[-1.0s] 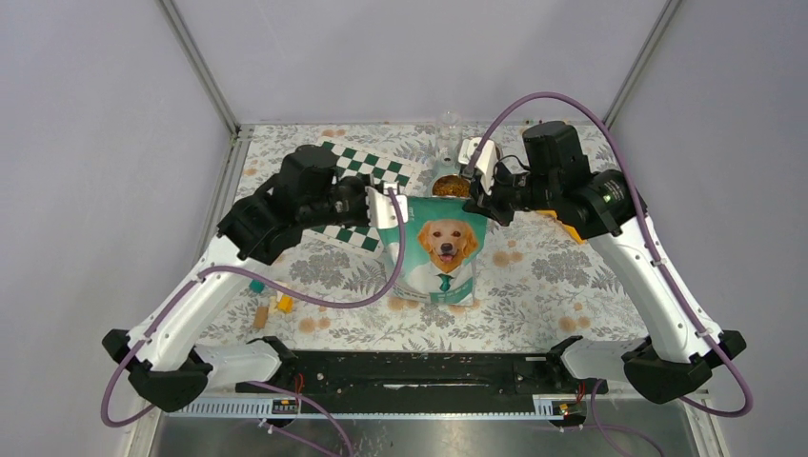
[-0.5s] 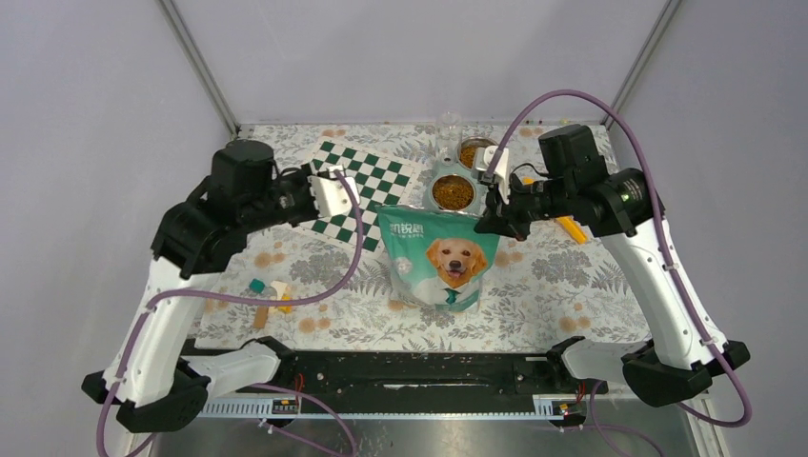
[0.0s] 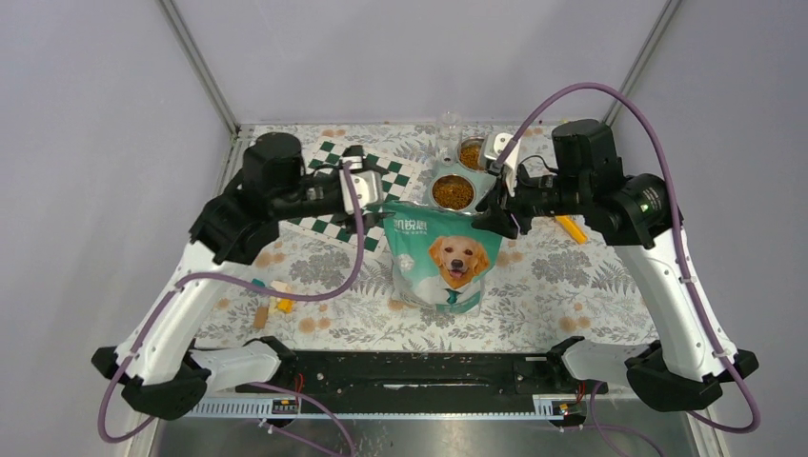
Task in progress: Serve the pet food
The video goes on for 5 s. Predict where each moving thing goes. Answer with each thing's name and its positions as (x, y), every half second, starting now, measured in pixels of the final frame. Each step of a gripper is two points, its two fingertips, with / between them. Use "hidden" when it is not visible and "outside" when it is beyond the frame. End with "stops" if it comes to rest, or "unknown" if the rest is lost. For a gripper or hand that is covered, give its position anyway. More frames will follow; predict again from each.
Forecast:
robot's left gripper: (390, 174)/(397, 212) (442, 186)/(441, 225) (471, 204)/(468, 235) (472, 218)/(471, 219) (460, 213)/(460, 214) (399, 198)/(399, 199) (347, 185)/(347, 185) (334, 163)/(346, 190) (327, 148)/(356, 183) (325, 139)/(362, 166) (297, 147)/(334, 156)
robot's right gripper: (472, 224)/(476, 209) (486, 224)/(488, 218) (484, 222)/(484, 222) (480, 219)/(480, 219) (477, 215)/(477, 215) (474, 214)/(474, 214) (480, 219)/(480, 219) (479, 221)/(479, 221) (476, 223)/(482, 210) (452, 217)/(461, 196) (429, 207)/(430, 205)

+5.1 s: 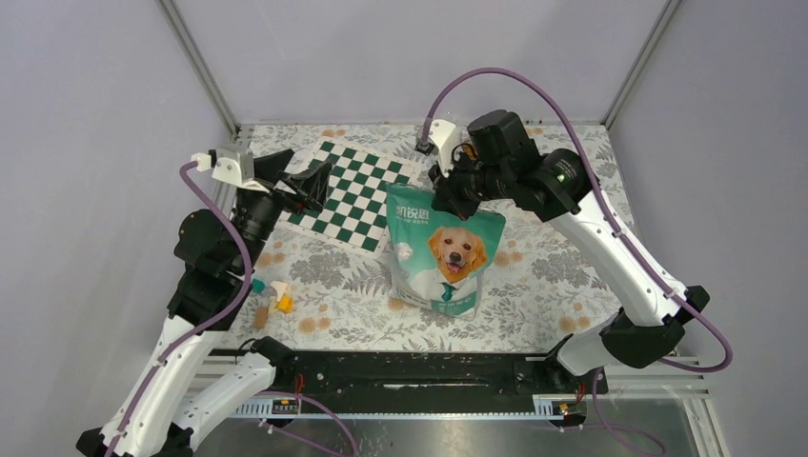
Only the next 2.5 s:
teal dog food bag: (442, 249) (478, 231) (488, 226) (516, 219) (535, 214) (540, 212)
robot's left gripper: (295, 150)/(331, 159) (304, 161)/(340, 171) (305, 166)/(340, 175) (299, 174)/(339, 176) (287, 187)/(328, 181) (270, 199)/(313, 194)
robot's right gripper: (435, 204)/(435, 204) (483, 187)/(483, 187) (506, 172)/(506, 172) (535, 162)/(535, 162) (552, 150)/(588, 152) (597, 150)/(650, 161)

